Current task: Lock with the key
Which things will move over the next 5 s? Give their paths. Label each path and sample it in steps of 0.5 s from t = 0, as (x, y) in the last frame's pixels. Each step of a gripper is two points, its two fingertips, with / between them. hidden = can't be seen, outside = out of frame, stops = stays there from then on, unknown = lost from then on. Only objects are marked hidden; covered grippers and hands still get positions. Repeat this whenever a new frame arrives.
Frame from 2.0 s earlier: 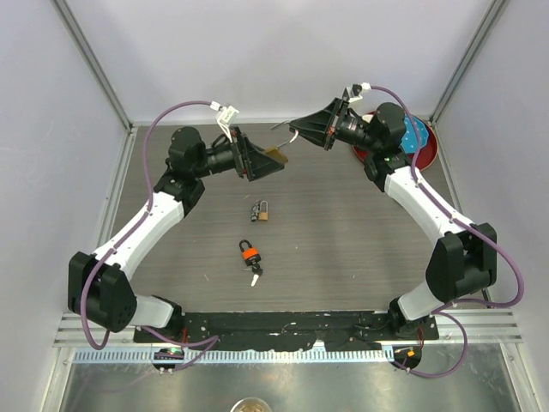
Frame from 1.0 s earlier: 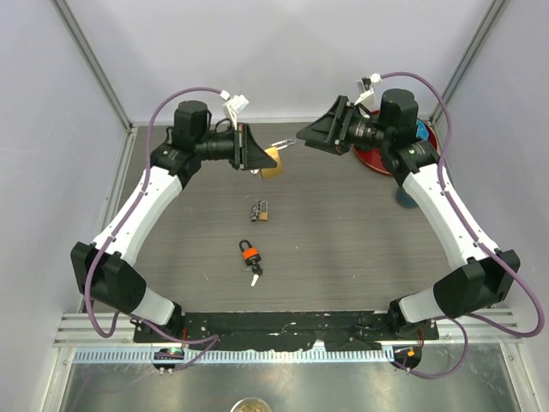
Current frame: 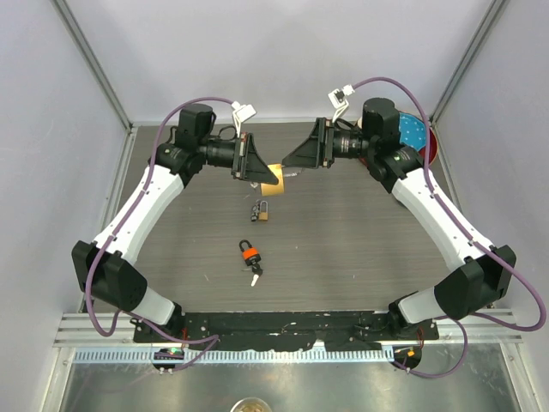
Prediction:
large brass padlock: (277, 178) (280, 173) (282, 168) (283, 161) stops
robot's left gripper: (276, 179)/(277, 179) (278, 173)/(279, 173) (279, 167)/(280, 168) (281, 154)/(282, 154) (285, 155)/(285, 156) (285, 159)/(286, 160) (285, 160)/(285, 160) (286, 161)/(286, 161) (287, 161)/(286, 161) (287, 163)/(288, 163) (284, 160)/(286, 160)
robot's right gripper: (283, 162)/(289, 161) (286, 172)/(289, 172) (289, 170)/(289, 170) (289, 158)/(289, 158) (288, 155)/(288, 156) (289, 153)/(289, 153) (289, 151)/(289, 152) (288, 153)/(288, 154) (288, 154)/(288, 155) (290, 146)/(298, 149) (296, 149)/(308, 150)

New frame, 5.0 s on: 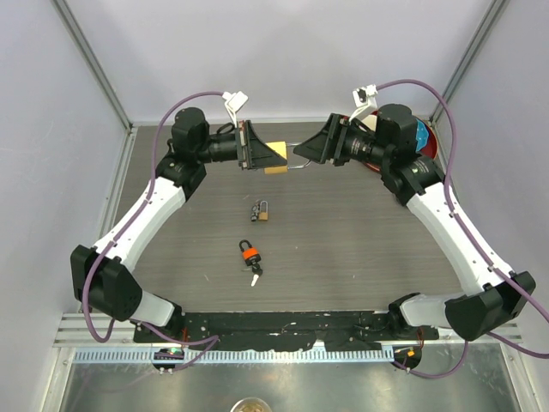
robot's right gripper: (296, 149)/(308, 150) (296, 149)/(305, 149) (301, 150)/(312, 150) (297, 157)/(306, 156) (302, 157)/(303, 157) (299, 158)/(301, 158) (296, 159)/(299, 158) (295, 156)/(298, 156) (293, 155)/(296, 154) (292, 156)/(295, 156) (289, 158)/(292, 157)

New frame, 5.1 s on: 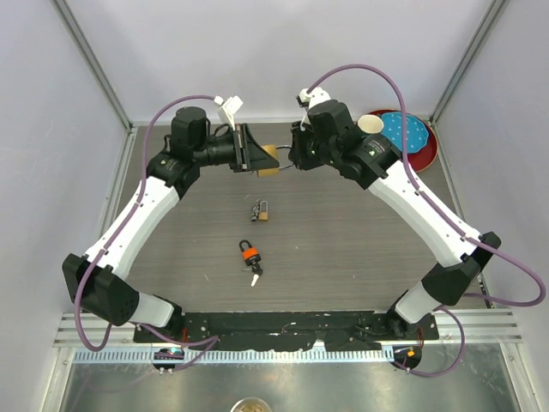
large brass padlock: (274, 160) (275, 156) (278, 152) (281, 145) (285, 138) (283, 146) (280, 151) (268, 149) (259, 146) (255, 144) (253, 140)
robot's left gripper: (278, 164)/(281, 163) (280, 160)/(282, 159) (285, 157)/(287, 156) (294, 151)/(297, 150) (296, 143)/(299, 142) (294, 150)/(297, 149) (290, 153)/(293, 153) (274, 148)/(277, 147) (261, 151)/(264, 150) (258, 146)/(260, 144) (260, 139)/(261, 138)
robot's right gripper: (288, 158)/(291, 157) (289, 154)/(292, 153) (292, 151)/(295, 150) (299, 145)/(303, 144) (297, 139)/(301, 139) (299, 146)/(302, 146) (292, 151)/(301, 149) (276, 146)/(296, 144) (265, 132)/(284, 129) (275, 121)/(287, 121) (274, 133)/(285, 132)

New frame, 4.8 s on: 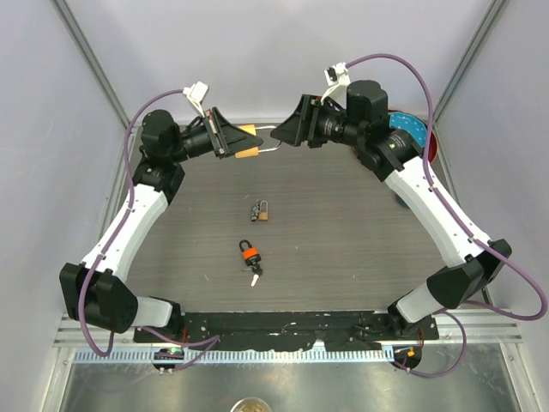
large brass padlock: (253, 140) (252, 139) (251, 138) (247, 135) (242, 132) (244, 126) (245, 120) (249, 129) (252, 140) (250, 140) (247, 140)
robot's left gripper: (259, 139)/(261, 138) (260, 139)/(261, 138) (259, 138)/(259, 137) (254, 133)/(255, 132) (250, 132)/(252, 131) (251, 130)/(253, 128) (255, 122)/(258, 120) (259, 123)/(263, 121) (258, 142)/(262, 140) (257, 143)/(259, 142) (255, 139)/(255, 138)
robot's right gripper: (273, 133)/(286, 133) (274, 135)/(278, 135) (273, 134)/(276, 134) (265, 128)/(268, 128) (256, 127)/(259, 126) (253, 124)/(256, 123) (253, 115)/(257, 115) (255, 117)/(259, 116) (260, 137)/(264, 137) (263, 140)/(266, 140) (256, 134)/(269, 134)

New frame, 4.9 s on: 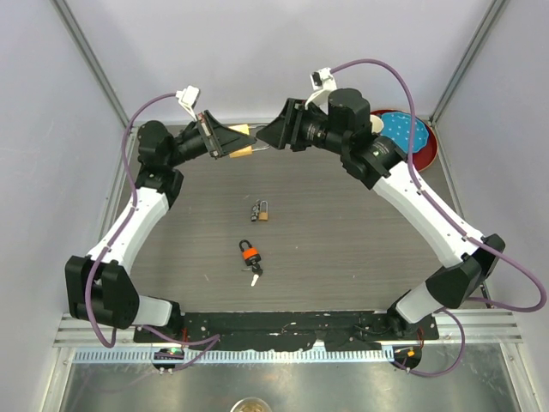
large brass padlock: (248, 140) (240, 137) (238, 132) (231, 128) (230, 132) (230, 134) (230, 134) (234, 135) (238, 139) (241, 139) (242, 135)
robot's left gripper: (255, 139)/(256, 138) (249, 137)/(249, 137) (244, 131)/(245, 131) (236, 127)/(239, 127) (235, 132)/(238, 131) (236, 133)/(239, 133) (236, 132)/(239, 131) (241, 135)/(245, 134) (243, 140)/(246, 139) (249, 137)/(252, 136) (250, 134)/(252, 133)
robot's right gripper: (257, 135)/(269, 134) (254, 126)/(264, 124) (269, 123)/(279, 120) (250, 115)/(266, 112) (255, 130)/(267, 128) (251, 131)/(259, 130) (251, 131)/(253, 131) (254, 134)/(256, 134) (256, 138)/(259, 137) (251, 134)/(262, 132) (252, 130)/(266, 127)

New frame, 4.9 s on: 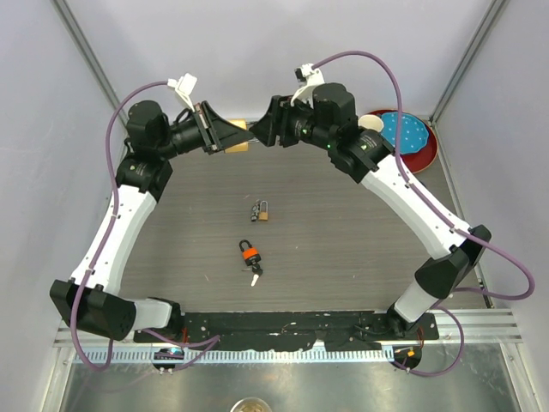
robot's left gripper: (250, 134)/(252, 133) (246, 129)/(248, 128) (236, 131)/(239, 129) (237, 134)/(239, 133) (237, 135)/(237, 135) (237, 137)/(237, 137) (238, 135)/(237, 135) (237, 137)/(238, 136) (235, 140)/(236, 138) stops
robot's right gripper: (251, 130)/(266, 127) (254, 127)/(256, 126) (256, 128)/(257, 127) (258, 126)/(259, 126) (261, 122)/(262, 122) (261, 121)/(263, 121) (263, 121)/(264, 120) (273, 116)/(284, 116) (261, 126)/(276, 123) (256, 139)/(267, 136) (263, 139)/(265, 138)

